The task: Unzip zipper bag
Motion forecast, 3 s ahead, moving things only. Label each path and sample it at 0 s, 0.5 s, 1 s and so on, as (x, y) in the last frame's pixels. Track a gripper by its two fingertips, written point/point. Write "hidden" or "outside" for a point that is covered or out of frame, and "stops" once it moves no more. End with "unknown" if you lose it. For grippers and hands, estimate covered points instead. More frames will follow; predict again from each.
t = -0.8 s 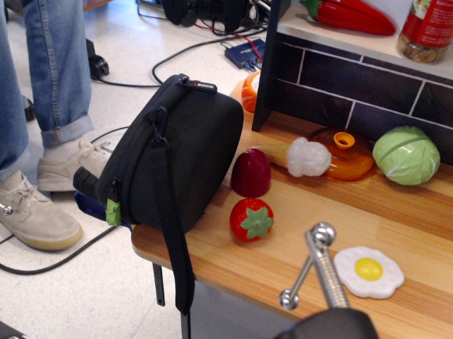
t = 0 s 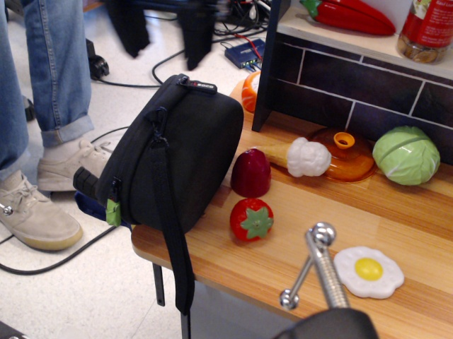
green zipper pull tab: (113, 211) (113, 211) hidden (113, 211) hidden (115, 182) (130, 155)
black robot gripper: (135, 55)/(193, 69) (83, 143)/(137, 163) (63, 213)/(113, 239) (81, 213)/(120, 233) (98, 220)/(113, 228) (105, 191)/(117, 196) (150, 78)/(161, 82)

